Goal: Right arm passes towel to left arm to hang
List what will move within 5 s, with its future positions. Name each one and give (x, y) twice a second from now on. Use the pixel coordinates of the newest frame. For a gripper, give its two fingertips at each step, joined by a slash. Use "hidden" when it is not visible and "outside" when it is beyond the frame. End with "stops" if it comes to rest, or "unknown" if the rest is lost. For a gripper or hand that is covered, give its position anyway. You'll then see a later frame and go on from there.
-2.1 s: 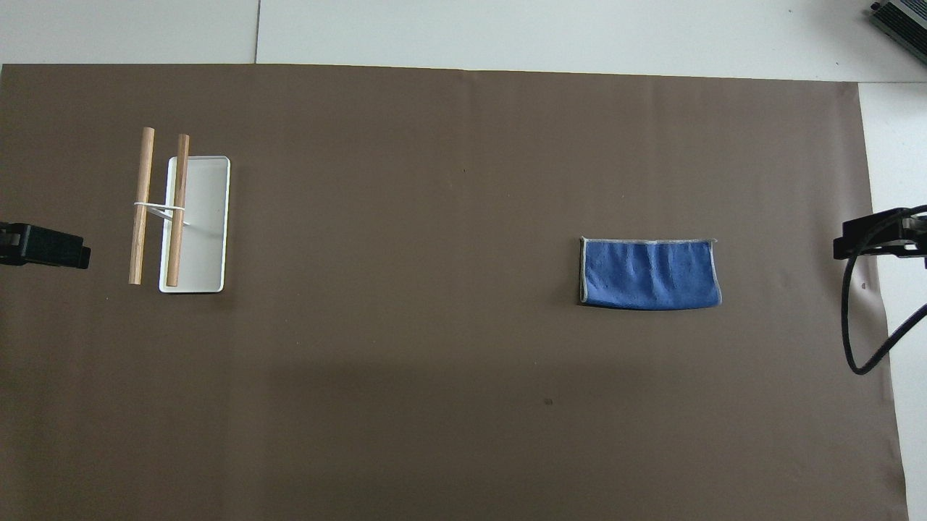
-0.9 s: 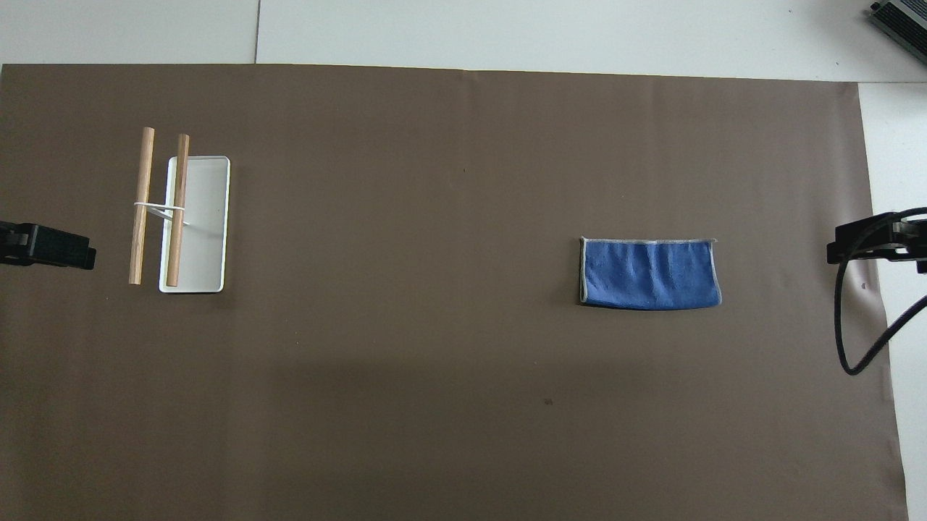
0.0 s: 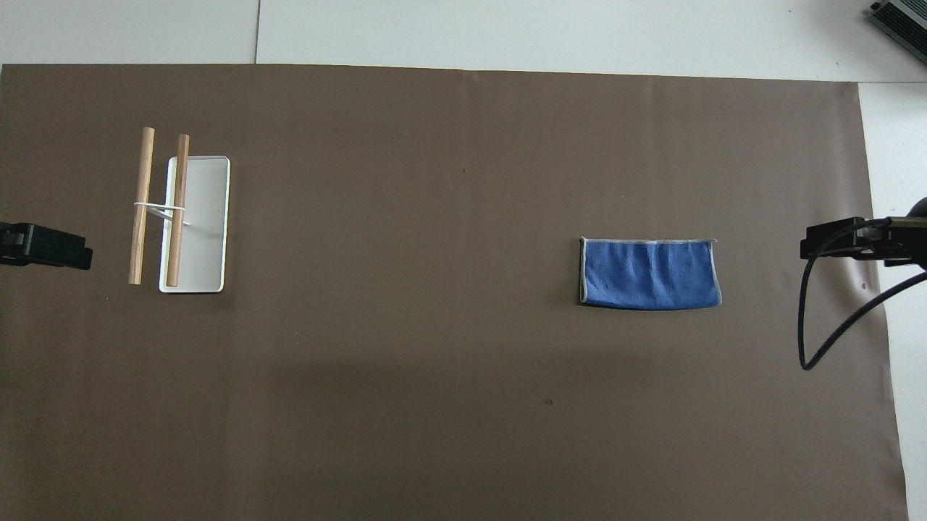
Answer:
blue towel: (650, 274) (650, 274) (650, 274) (650, 274) (650, 274) (647, 266) (638, 248) (603, 224) (522, 225) (437, 240) (381, 247)
robot's left gripper: (81, 258)/outside (82, 258)/outside (82, 259)/outside (77, 258)/outside (77, 259)/outside (77, 259)/outside (77, 259)/outside (77, 259)/outside (83, 268)/outside (145, 220)/(74, 255) (245, 204)/(208, 275)
robot's right gripper: (884, 257)/(805, 250) (796, 257)/(729, 255) (723, 265)/(667, 267) (683, 277)/(634, 281) (676, 282)/(637, 285) (658, 279)/(654, 279) (655, 255)/(652, 255) (610, 231)/(606, 231) (532, 234)/(529, 233) (451, 244)/(449, 242) (395, 251)/(393, 248)

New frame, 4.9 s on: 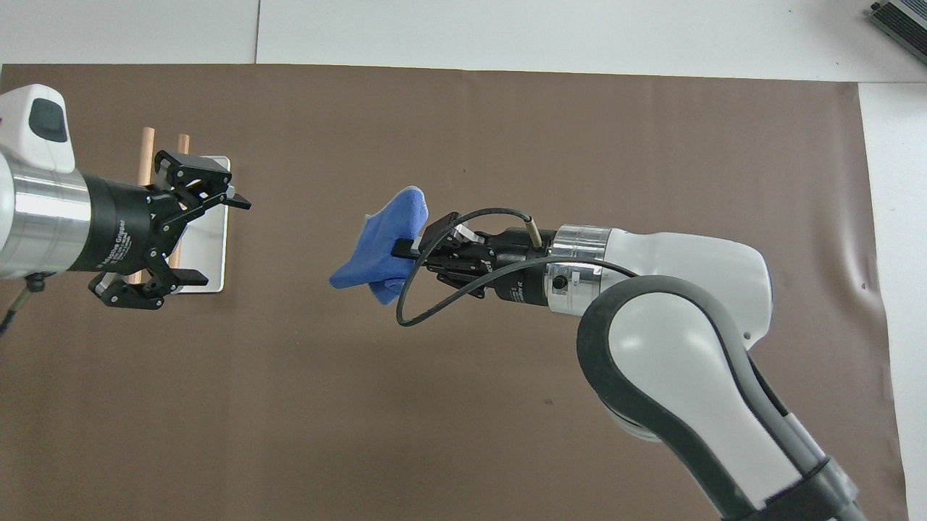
blue towel: (382, 247) (374, 246) (374, 246) (376, 245) (380, 241) (364, 248) (311, 246) (238, 213) (175, 194) (141, 187) (142, 186)
robot's left gripper: (238, 204)/(198, 272) (286, 223)/(278, 301) (311, 226)/(319, 298) (338, 237)/(347, 296) (342, 254)/(342, 255) (331, 244)/(332, 245) (278, 211)/(279, 212) (188, 182)/(189, 183) (105, 169)/(106, 170) (36, 168)/(36, 169) (46, 168)/(48, 169)
robot's right gripper: (398, 251)/(396, 248) (388, 249)/(386, 246) (388, 248)/(386, 245) (389, 247)/(388, 244) (390, 246)/(388, 243) (397, 245)/(391, 234) (476, 236)/(435, 211) (603, 212)/(548, 206) (709, 223)/(639, 223) (856, 234)/(775, 223) outside/(857, 234)

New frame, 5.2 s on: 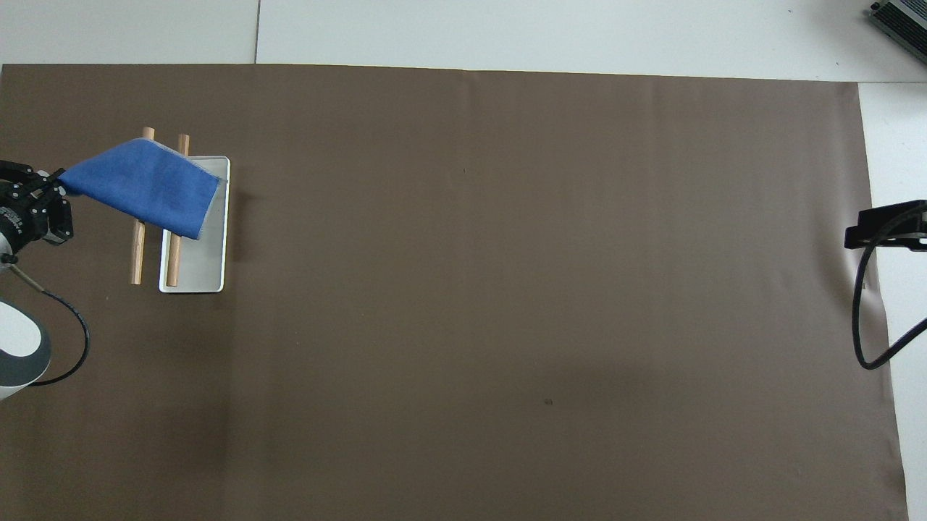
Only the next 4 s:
blue towel: (148, 187) (149, 183) (161, 183) (175, 184) stops
robot's left gripper: (55, 173)/(57, 174) (17, 137)/(64, 180) outside/(44, 178) (71, 113)/(87, 187) (162, 126)/(124, 183) (130, 139)/(51, 155) (112, 218)/(23, 218) (117, 234)/(31, 228) (117, 237)/(31, 231)
robot's right gripper: outside/(853, 238) outside/(845, 253) (918, 266)/(833, 254) stops

